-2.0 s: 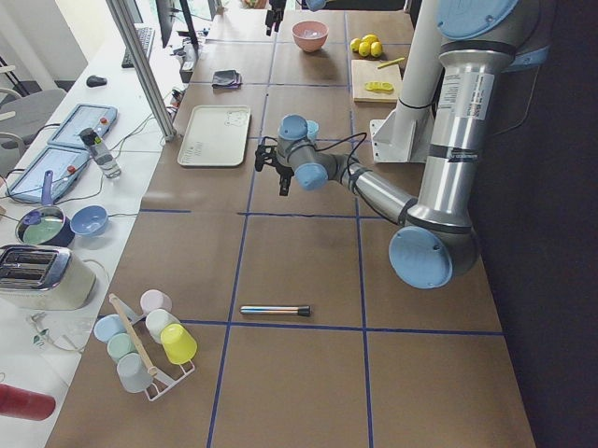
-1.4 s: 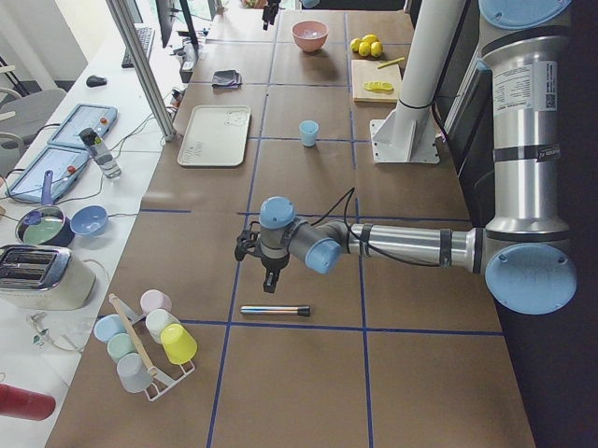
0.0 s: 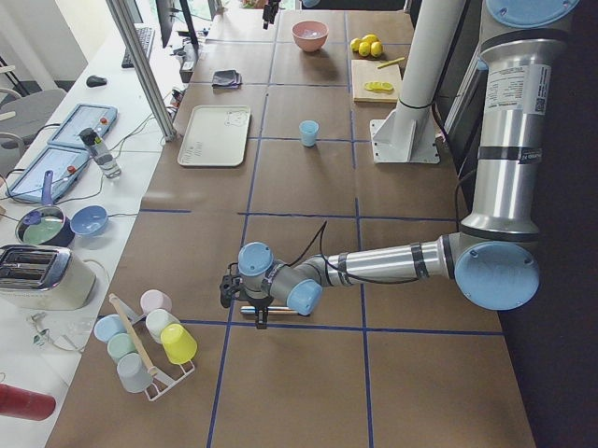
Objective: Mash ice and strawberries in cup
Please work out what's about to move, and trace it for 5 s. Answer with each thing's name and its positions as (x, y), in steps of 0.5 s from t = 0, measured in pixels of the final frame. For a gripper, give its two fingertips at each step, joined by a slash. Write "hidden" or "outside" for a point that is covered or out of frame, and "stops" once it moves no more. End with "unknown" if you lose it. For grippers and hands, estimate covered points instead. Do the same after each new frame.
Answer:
steel muddler with black tip: (276, 311) (276, 310) (276, 302) (276, 274) (277, 223) (279, 171) (283, 122) (295, 92) (297, 90) (301, 93) (306, 100)
robot's left gripper: (264, 324)/(265, 302) (266, 319)/(267, 300) (266, 314)/(267, 306) (266, 278)/(268, 270) (253, 225)/(255, 218) (265, 167)/(269, 161) (275, 121)/(280, 117) (287, 87)/(293, 83) (291, 79)/(297, 77) (296, 85)/(302, 83) (301, 92)/(306, 90)

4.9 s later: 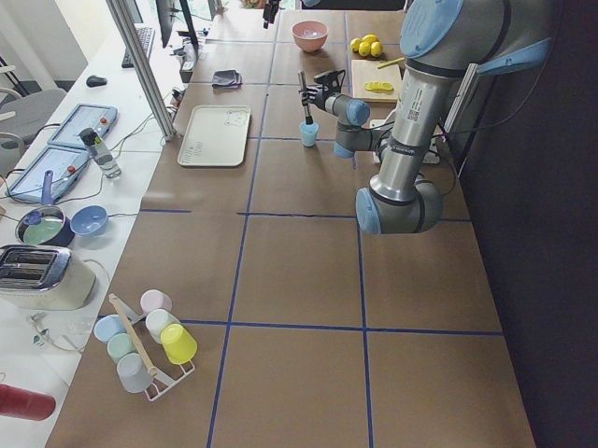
steel muddler with black tip: (306, 99) (307, 103) (308, 106) (308, 101) (308, 94) (298, 92) (287, 101) (275, 128) (270, 163) (276, 210) (281, 258)
robot's left gripper: (300, 91)/(306, 89) (303, 95)/(308, 93) (302, 100)/(308, 97) (303, 100)/(308, 98) (302, 86)/(308, 84) (293, 76)/(298, 74) (279, 91)/(284, 89) (266, 119)/(271, 116) (256, 155)/(261, 153) (252, 201)/(257, 198) (263, 254)/(268, 250)

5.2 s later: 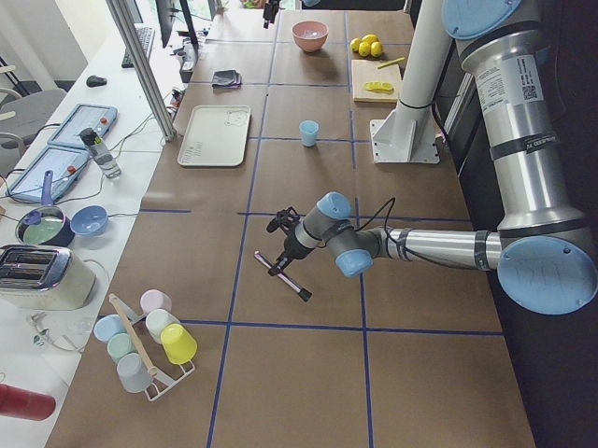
steel muddler with black tip: (283, 276) (297, 286) (306, 293) (306, 295) (306, 296) (306, 298) stops
robot's left gripper: (271, 273)/(275, 268) (288, 294)/(290, 287) (299, 298)/(299, 291) (299, 300)/(300, 293) (297, 302)/(298, 295) (297, 303)/(297, 296) (295, 304)/(296, 297) (294, 307)/(296, 293) (293, 301)/(296, 279) (288, 280)/(291, 254) (283, 285)/(287, 257)
robot's right gripper: (268, 32)/(273, 27) (268, 32)/(273, 27) (268, 31)/(274, 27) (268, 31)/(274, 27) (268, 31)/(274, 27) (268, 31)/(274, 27) (268, 31)/(273, 26) (268, 31)/(273, 26) (268, 31)/(274, 26) (272, 30)/(277, 25) (281, 22)/(285, 16)

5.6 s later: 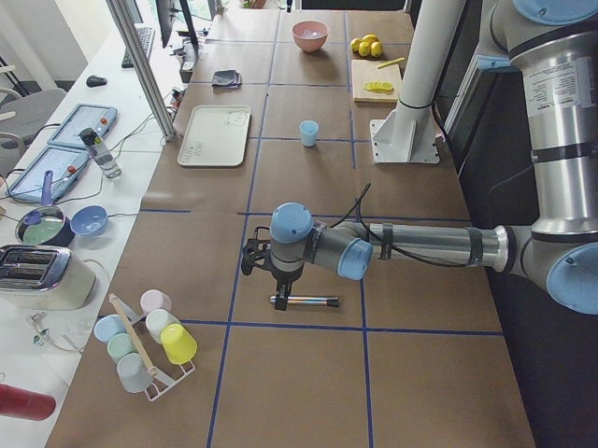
robot's left gripper: (282, 305)/(288, 275) (287, 310)/(291, 280) (293, 315)/(298, 284) (296, 313)/(300, 281) (296, 311)/(300, 280) (296, 310)/(300, 279) (294, 306)/(299, 275) (294, 305)/(299, 274) (294, 304)/(299, 273) (297, 308)/(302, 277) (298, 309)/(302, 278)
robot's right gripper: (291, 15)/(292, 7) (297, 8)/outside (303, 7)/outside stops

